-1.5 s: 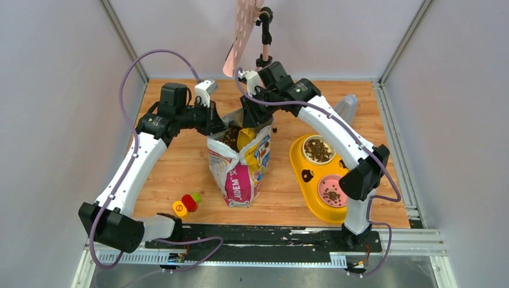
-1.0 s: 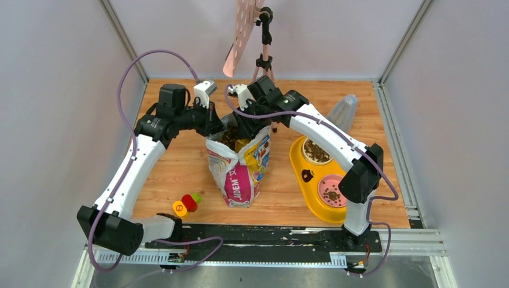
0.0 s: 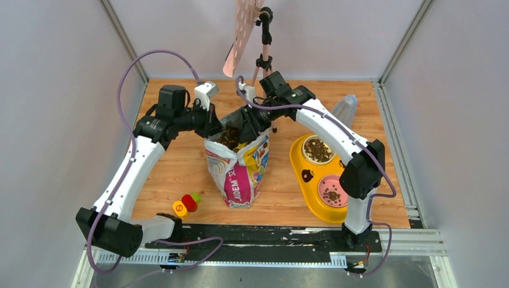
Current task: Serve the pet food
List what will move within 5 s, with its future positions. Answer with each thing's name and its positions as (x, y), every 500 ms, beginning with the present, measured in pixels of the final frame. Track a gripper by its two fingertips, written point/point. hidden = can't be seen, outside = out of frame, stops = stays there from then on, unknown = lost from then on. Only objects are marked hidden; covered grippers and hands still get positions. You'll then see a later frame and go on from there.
yellow plastic scoop: (241, 145) (242, 138) (243, 131) (243, 126) (248, 120) (258, 116) (278, 103) (289, 108) (306, 116) (321, 121) (329, 122)
robot's left gripper: (225, 129)/(225, 129) (226, 129)/(226, 129) (226, 126)/(226, 126) (225, 123)/(225, 123) (223, 123)/(223, 123) (218, 126)/(218, 126) (214, 127)/(214, 127) stops
robot's right gripper: (241, 141)/(244, 139) (245, 130)/(247, 130) (249, 117)/(251, 119) (250, 113)/(253, 114) (262, 99)/(265, 100) (277, 100)/(277, 104) (294, 87)/(293, 91) (300, 93)/(299, 97) (326, 99)/(324, 103) (343, 109)/(341, 113) (353, 110)/(352, 113)

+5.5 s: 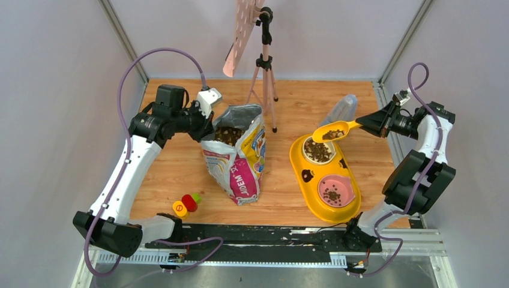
yellow plastic scoop: (335, 130) (339, 141) (344, 146) (345, 163) (350, 174) (352, 176) (348, 177) (338, 137) (284, 110) (248, 113) (245, 132)
robot's left gripper: (215, 130)/(215, 130) (216, 130)/(216, 130) (217, 129)/(217, 129) (217, 129)/(217, 129) (217, 129)/(217, 129) (218, 129)/(218, 129) (219, 129)/(219, 129) (219, 129)/(219, 129) (222, 130)/(222, 130) (225, 128)/(225, 128) (227, 124)/(227, 124)
robot's right gripper: (357, 120)/(356, 123) (361, 129)/(361, 132) (365, 135)/(366, 137) (363, 149)/(365, 151) (364, 160)/(366, 162) (354, 163)/(358, 161) (348, 164)/(352, 161) (345, 130)/(349, 127) (296, 85)/(299, 81) (254, 102)/(257, 99) (243, 125)/(247, 122)

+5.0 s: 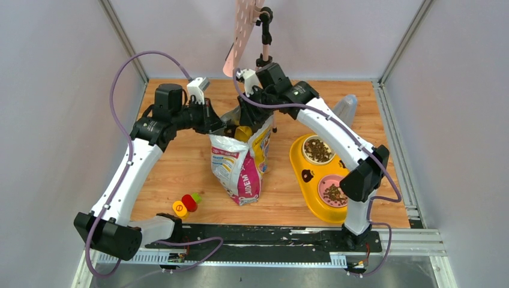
yellow plastic scoop: (245, 131) (243, 137) (243, 133) (242, 127) (245, 113) (253, 112) (265, 108) (276, 111) (307, 120) (328, 125) (331, 125)
robot's left gripper: (226, 124)/(226, 124) (226, 122)/(226, 122) (224, 123)/(224, 123) (225, 122)/(225, 122) (218, 124)/(218, 124) (217, 124)/(217, 124) (214, 124)/(214, 124) stops
robot's right gripper: (242, 122)/(246, 120) (241, 132)/(244, 129) (240, 129)/(242, 129) (249, 114)/(251, 117) (259, 97)/(260, 100) (273, 91)/(274, 94) (281, 91)/(281, 96) (294, 90)/(293, 94) (328, 104)/(327, 107) (351, 115)/(350, 118) (356, 115)/(354, 118)

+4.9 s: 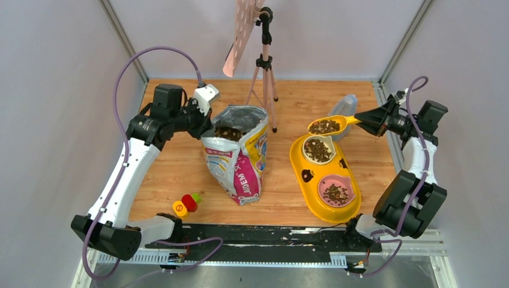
yellow plastic scoop: (330, 125) (334, 128) (338, 131) (339, 136) (337, 143) (338, 143) (340, 138) (336, 137) (322, 138) (319, 137) (314, 140)
robot's right gripper: (355, 115)/(353, 118) (362, 119)/(361, 122) (363, 124)/(362, 127) (362, 129)/(362, 132) (355, 134)/(357, 137) (346, 131)/(350, 132) (341, 128)/(346, 128) (340, 125)/(345, 124) (323, 126)/(327, 124) (311, 126)/(316, 124) (313, 123)/(317, 121)

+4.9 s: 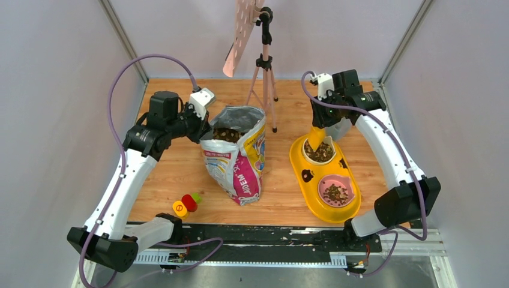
yellow plastic scoop: (317, 137) (300, 158) (284, 179) (282, 177) (279, 178) (278, 177) (280, 177) (281, 177) (281, 177) (281, 177) (289, 176)
robot's left gripper: (212, 128)/(212, 128) (208, 130)/(208, 130) (207, 135)/(207, 135) (202, 109)/(215, 118) (209, 97)/(222, 105) (213, 107)/(223, 115) (217, 108)/(222, 112) (214, 115)/(219, 119) (214, 112)/(218, 116) (210, 113)/(210, 113) (199, 129)/(199, 129)
robot's right gripper: (315, 124)/(319, 122) (289, 139)/(293, 139) (277, 164)/(284, 164) (276, 132)/(286, 127) (241, 150)/(241, 128) (218, 158)/(217, 139) (221, 158)/(220, 146) (221, 156)/(220, 147) (217, 158)/(216, 151) (229, 156)/(229, 155) (263, 153)/(263, 152)

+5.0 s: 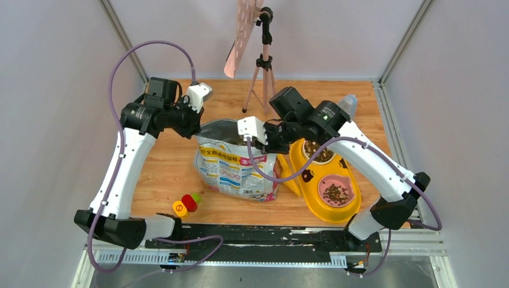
printed pet food bag: (237, 161) (238, 163) (239, 165) (240, 164) (243, 160) (246, 157) (247, 157) (243, 158) (233, 158) (227, 161) (226, 160)
yellow plastic scoop: (289, 176) (291, 175) (293, 174) (293, 175) (296, 175) stops
robot's left gripper: (199, 130)/(199, 130) (175, 105)/(187, 123) (194, 127)/(195, 147) (206, 144)/(205, 156) (191, 145)/(191, 145) (179, 138)/(179, 139) (208, 127)/(209, 147) (217, 138)/(217, 141) (192, 135)/(192, 135) (191, 146)/(191, 146) (188, 147)/(188, 147)
robot's right gripper: (263, 152)/(263, 151) (270, 158)/(270, 150) (278, 170)/(278, 149) (265, 167)/(265, 151) (279, 145)/(280, 144) (283, 147)/(284, 146) (269, 157)/(271, 143) (264, 149)/(264, 147) (260, 136)/(261, 136) (258, 140)/(258, 139) (240, 145)/(241, 130)

